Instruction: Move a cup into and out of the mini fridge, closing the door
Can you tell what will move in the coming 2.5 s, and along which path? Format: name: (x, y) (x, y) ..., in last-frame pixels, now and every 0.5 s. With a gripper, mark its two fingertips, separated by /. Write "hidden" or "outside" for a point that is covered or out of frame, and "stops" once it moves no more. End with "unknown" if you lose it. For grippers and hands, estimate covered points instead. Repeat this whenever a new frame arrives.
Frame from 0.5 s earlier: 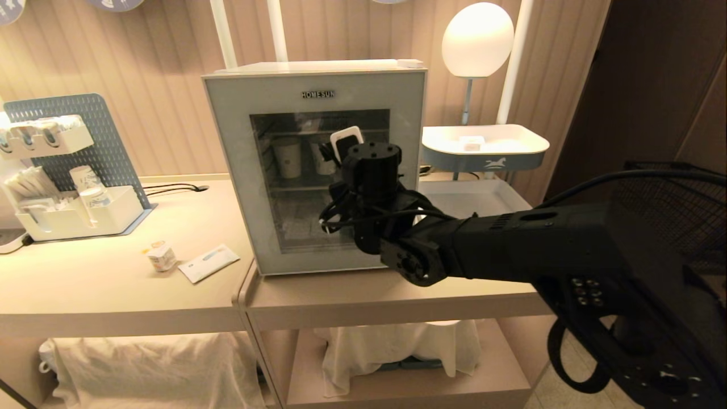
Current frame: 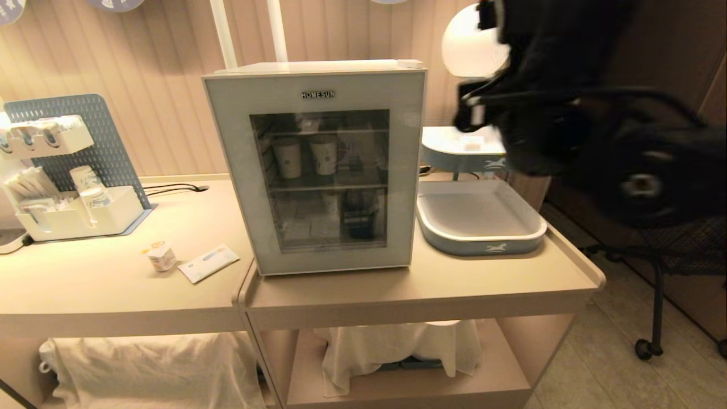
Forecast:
robot's right gripper: (499, 90)/(501, 89) outside stops

